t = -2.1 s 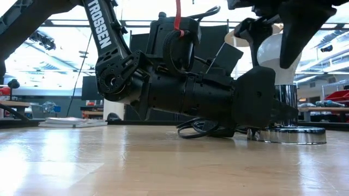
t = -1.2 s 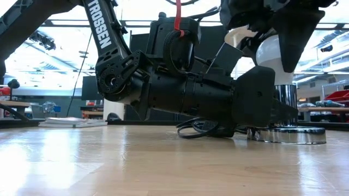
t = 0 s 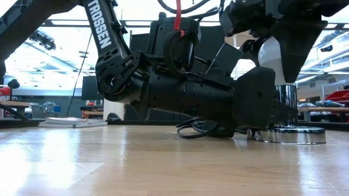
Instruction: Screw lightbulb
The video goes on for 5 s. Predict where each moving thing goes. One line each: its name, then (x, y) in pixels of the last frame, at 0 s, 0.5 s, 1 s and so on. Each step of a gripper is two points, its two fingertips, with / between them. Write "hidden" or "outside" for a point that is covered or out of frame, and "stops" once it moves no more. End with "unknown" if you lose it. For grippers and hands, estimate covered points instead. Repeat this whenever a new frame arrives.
white lightbulb: (281, 58) (281, 58) (279, 59) (278, 59) (278, 59) (278, 59) (279, 59) (278, 59) (278, 58) (276, 60) (274, 60)
robot's left gripper: (278, 121)/(294, 121) (277, 121)/(294, 121) (275, 120)/(292, 120) (275, 121)/(292, 120) (275, 120)/(292, 120) (275, 120)/(292, 120) (275, 120)/(292, 120) (272, 125)/(289, 126) (272, 124)/(289, 125) stops
robot's right gripper: (291, 82)/(269, 89) (280, 84)/(280, 90) (274, 82)/(285, 89) (249, 58)/(256, 73) (263, 25)/(265, 44) (315, 30)/(300, 41) (316, 82)/(298, 85) (289, 71)/(277, 79) (299, 64)/(280, 78) outside/(324, 75) (336, 90)/(307, 99)

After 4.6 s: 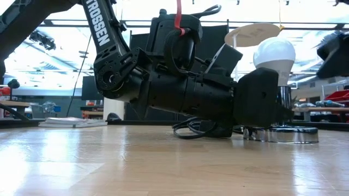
white lightbulb: (275, 60) (274, 60) (272, 59) (272, 58) (271, 58) (267, 59) stops
chrome lamp base: (280, 120) (279, 120) (277, 120) (276, 120) (275, 120) (272, 119) stops
robot's left gripper: (269, 124)/(286, 125) (270, 122)/(288, 122) (273, 121)/(293, 122) (272, 111)/(292, 112) (266, 98)/(284, 96) (258, 91)/(274, 89) (235, 89)/(248, 88) (237, 43)/(247, 37) (237, 25)/(248, 12) (246, 33)/(259, 20) (249, 30)/(262, 17)
robot's right gripper: outside/(319, 74) (336, 94)/(305, 102) (308, 111)/(291, 112) (293, 112)/(281, 115) (272, 113)/(264, 116) (262, 121)/(257, 121) (262, 121)/(257, 121) (262, 121)/(257, 121) (261, 121)/(257, 121) (256, 103)/(251, 103) (280, 100)/(268, 103)

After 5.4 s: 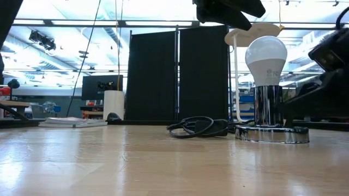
white lightbulb: (266, 59) (266, 59) (254, 60) (235, 60) (234, 60) (234, 61) (227, 61) (221, 62) (218, 63) stops
chrome lamp base: (271, 119) (271, 119) (258, 119) (239, 119) (238, 119) (238, 119) (230, 119) (224, 119) (221, 118) stops
black coiled power cord: (200, 127) (200, 127) (194, 127) (178, 127) (178, 127) (178, 127) (171, 127) (166, 126) stops
robot's left gripper: (250, 27)/(264, 15) (250, 28)/(262, 17) (242, 38)/(245, 34) (228, 48)/(228, 49) (225, 40)/(225, 40) (225, 40)/(225, 39) (228, 44)/(232, 37) (222, 26)/(229, 14) (222, 31)/(228, 18) (222, 55)/(220, 49) (217, 57)/(201, 59)
robot's right gripper: (278, 108)/(268, 109) (273, 105)/(264, 108) (262, 108)/(257, 109) (247, 109)/(241, 110) (228, 106)/(225, 106) (227, 106)/(224, 106) (221, 107)/(217, 107) (215, 110)/(212, 110) (211, 110)/(209, 110) stops

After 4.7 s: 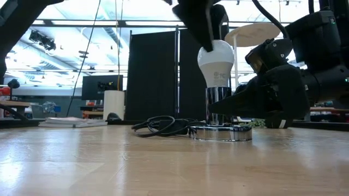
robot's left gripper: (220, 56)/(213, 51) (219, 56)/(199, 60) (227, 53)/(199, 61) (234, 62)/(205, 70) (232, 66)/(205, 72) (227, 72)/(206, 74) (228, 84)/(208, 83) (231, 80)/(213, 82) (227, 81)/(216, 81) (220, 82)/(232, 76) (218, 83)/(237, 75)

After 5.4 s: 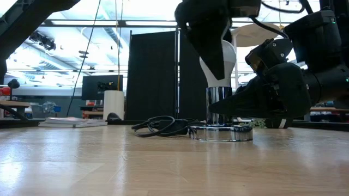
robot's left gripper: (225, 80)/(224, 79) (232, 78)/(212, 82) (241, 75)/(215, 81) (237, 76)/(212, 82) (234, 77)/(214, 82) (228, 79)/(222, 80) (225, 80)/(246, 73) (226, 80)/(249, 71) (226, 80)/(235, 76) (231, 76)/(214, 82) (233, 74)/(207, 82)

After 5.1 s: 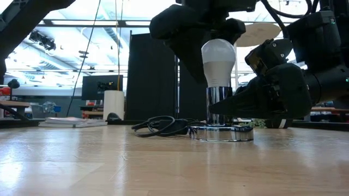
robot's left gripper: (227, 77)/(204, 83) (226, 81)/(210, 81) (230, 80)/(212, 81) (234, 77)/(215, 83) (236, 76)/(217, 77) (237, 75)/(217, 75) (232, 75)/(213, 79) (227, 77)/(219, 77) (216, 80)/(232, 74) (221, 79)/(235, 72) (228, 77)/(221, 77)

